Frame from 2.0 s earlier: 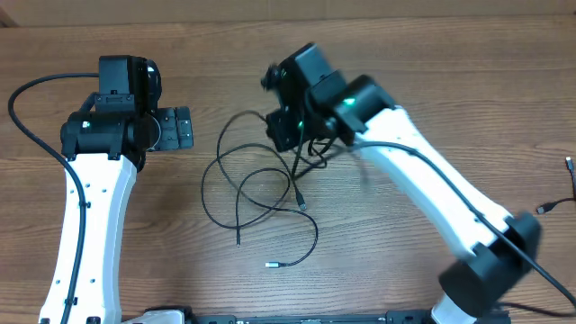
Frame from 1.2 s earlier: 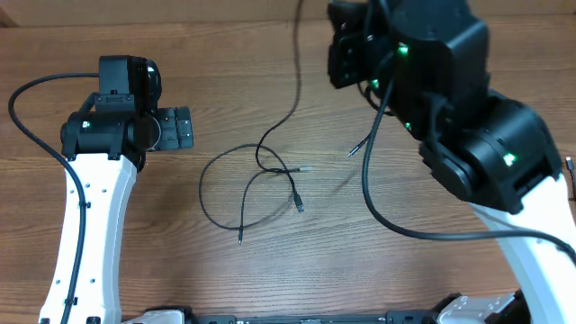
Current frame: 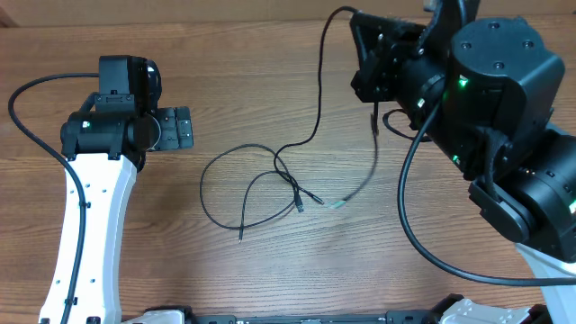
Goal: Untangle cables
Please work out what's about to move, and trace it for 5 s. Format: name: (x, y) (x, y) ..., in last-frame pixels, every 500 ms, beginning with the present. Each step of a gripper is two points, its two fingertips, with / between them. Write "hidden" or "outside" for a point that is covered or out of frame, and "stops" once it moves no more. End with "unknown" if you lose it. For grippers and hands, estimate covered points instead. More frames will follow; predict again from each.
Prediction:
black cable with silver plugs: (328, 121) (308, 124) (304, 111) (316, 101) (401, 106) (492, 120) (520, 134) (528, 141) (529, 140) (529, 146) (529, 146)
robot's right gripper: (360, 26)/(360, 26) (325, 33)/(325, 33) (312, 16)/(312, 16) outside outside outside outside outside outside (571, 60)/outside (420, 78)/(457, 94)

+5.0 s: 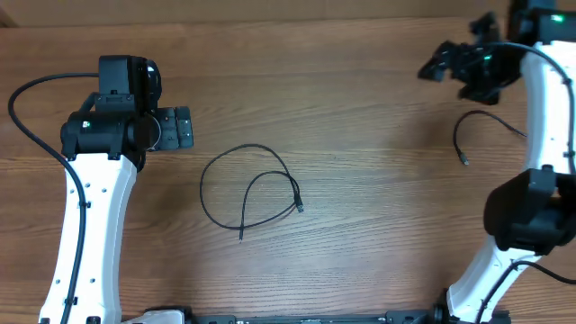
black USB cable with black plugs: (251, 188) (251, 188) (251, 188) (251, 188) (251, 188) (248, 188) (252, 188) (337, 128) (424, 73) (518, 48) (527, 66)
robot's right gripper: (420, 78)/(457, 94) (336, 143)/(373, 141) (296, 210)/(325, 191) (279, 210)/(318, 210) (261, 213)/(291, 223) (258, 212)/(275, 221) (282, 201)/(282, 201) (378, 63)/(378, 63) outside outside outside

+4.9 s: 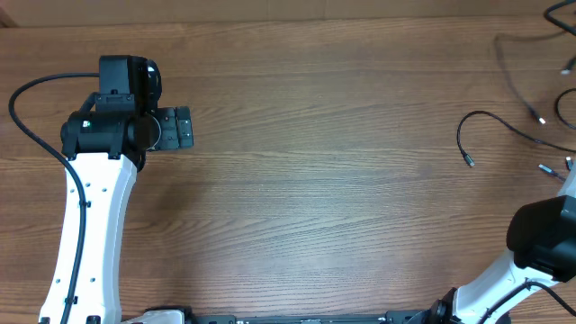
black USB cable with black plugs: (531, 61) (509, 85) (488, 108) stops
robot's left gripper: (131, 133)/(183, 128) (131, 133)/(183, 128) (131, 133)/(183, 128) (131, 133)/(183, 128) (131, 133)/(183, 128) (131, 133)/(183, 128) (131, 132)/(182, 128) (129, 119)/(182, 111) (138, 165)/(184, 162) (146, 180)/(189, 172) (149, 194)/(192, 186)
robot's right gripper: outside (568, 30)/outside (528, 48)/(569, 73) (445, 74)/(481, 95) (416, 81)/(452, 99) stops

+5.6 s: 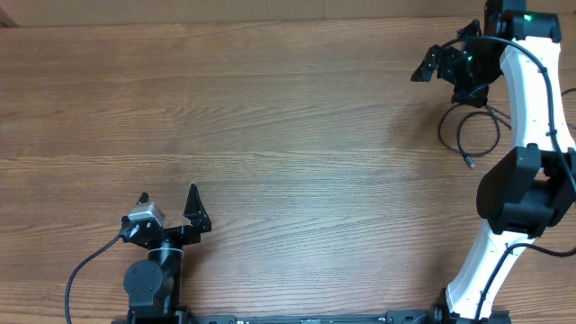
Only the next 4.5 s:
robot's right gripper: (416, 81)/(452, 99) (416, 81)/(452, 99) (439, 62)/(481, 78) (458, 14)/(514, 22) (443, 107)/(496, 106) (432, 153)/(479, 153) (427, 168)/(474, 171) (420, 180)/(468, 180) stops

